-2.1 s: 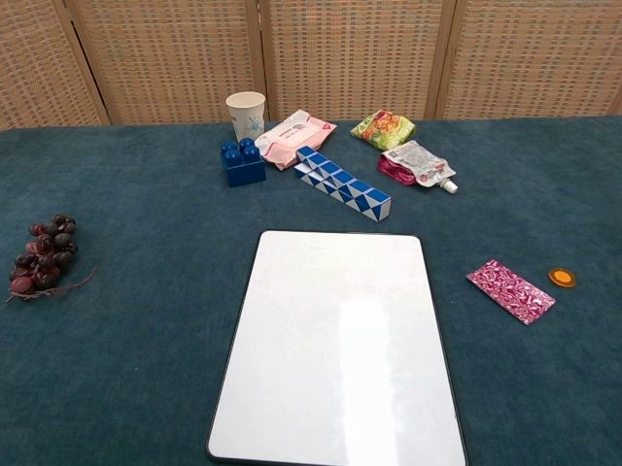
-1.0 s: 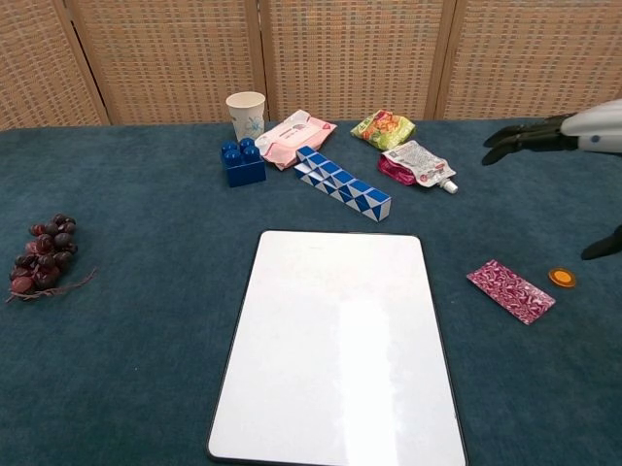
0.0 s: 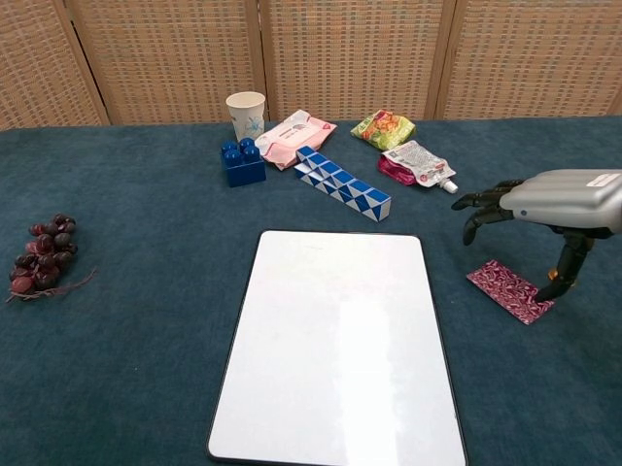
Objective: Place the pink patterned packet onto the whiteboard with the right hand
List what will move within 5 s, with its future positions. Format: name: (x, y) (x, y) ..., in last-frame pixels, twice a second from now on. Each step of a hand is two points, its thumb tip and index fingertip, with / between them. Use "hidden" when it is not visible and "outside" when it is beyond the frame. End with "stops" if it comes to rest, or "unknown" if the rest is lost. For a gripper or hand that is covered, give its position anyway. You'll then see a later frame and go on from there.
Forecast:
pink patterned packet: (511, 291) (511, 291) (512, 291) (512, 291) (514, 294) (513, 295) (504, 288) (449, 275) (388, 293) (358, 317) (358, 317)
five-fingered robot hand: (536, 299)/(466, 243) (538, 310)/(470, 255) (539, 314)/(472, 259) (542, 316)/(476, 262) (548, 319)/(482, 267) (546, 319)/(482, 269) (537, 314)/(473, 261) (483, 300)/(418, 247) (418, 305)/(353, 236) (413, 292)/(352, 218) (490, 263)/(448, 212)

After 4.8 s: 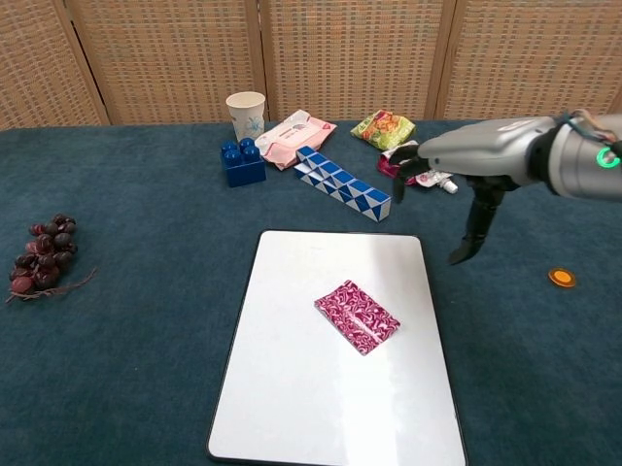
round orange magnet: (562, 278) (562, 278) (562, 278) (562, 278) (562, 278) (559, 277) (547, 269) (458, 249) (382, 266) (365, 297) (378, 321)
five-fingered robot hand: (450, 261)/(398, 201) (537, 266)/(506, 225) (549, 278)/(526, 244) (556, 288)/(537, 259) (562, 292)/(544, 264) (557, 288)/(550, 270) (547, 281)/(538, 261) (463, 262)/(448, 239) (384, 281)/(371, 256) (366, 313)/(354, 287) (387, 333)/(352, 290)

